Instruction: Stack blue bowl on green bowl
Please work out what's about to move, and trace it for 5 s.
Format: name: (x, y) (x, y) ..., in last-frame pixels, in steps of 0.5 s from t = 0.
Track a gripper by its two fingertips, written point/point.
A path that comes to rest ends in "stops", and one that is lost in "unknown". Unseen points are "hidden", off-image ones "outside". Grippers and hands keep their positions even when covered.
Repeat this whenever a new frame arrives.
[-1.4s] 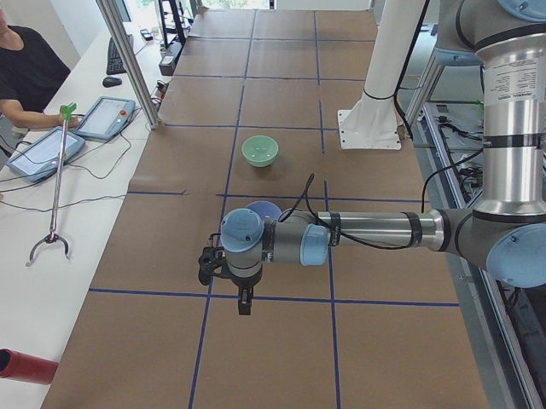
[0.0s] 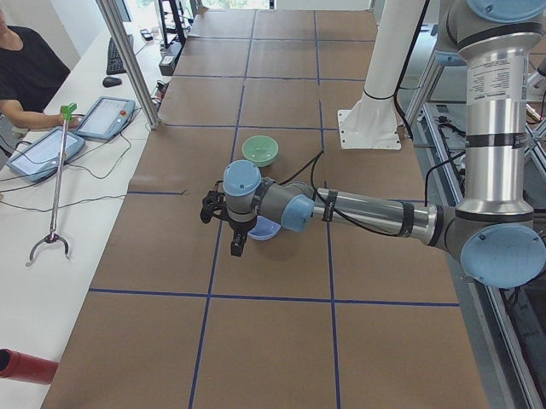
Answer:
blue bowl: (262, 221) (260, 221) (260, 221) (262, 220) (260, 212) (248, 186) (245, 157) (259, 120) (260, 122) (259, 133) (258, 142)
black robot gripper: (235, 256)/(237, 250) (250, 253)/(251, 245) (260, 250)/(261, 242) (260, 246)/(261, 241) (255, 234)/(256, 231) (241, 206)/(242, 202) (239, 174)/(239, 170) (257, 135)/(257, 132) (261, 137)/(261, 134) (258, 147)/(258, 144) (256, 155)/(256, 151)

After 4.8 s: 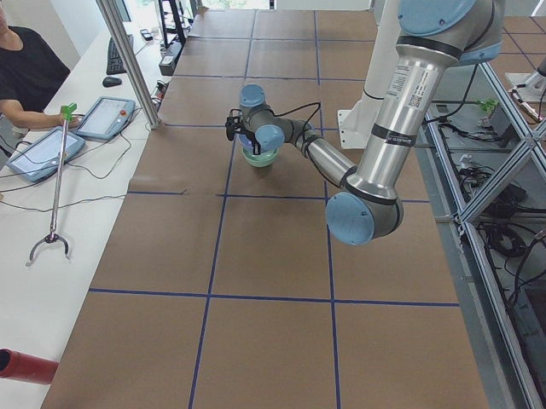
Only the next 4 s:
black robot gripper: (256, 154)/(256, 151) (256, 157)/(257, 152) (248, 163)/(249, 157) (234, 171)/(236, 165) (226, 213)/(228, 207) (227, 259)/(229, 253) (228, 305)/(230, 298) (234, 320)/(237, 314) (236, 323)/(239, 316)

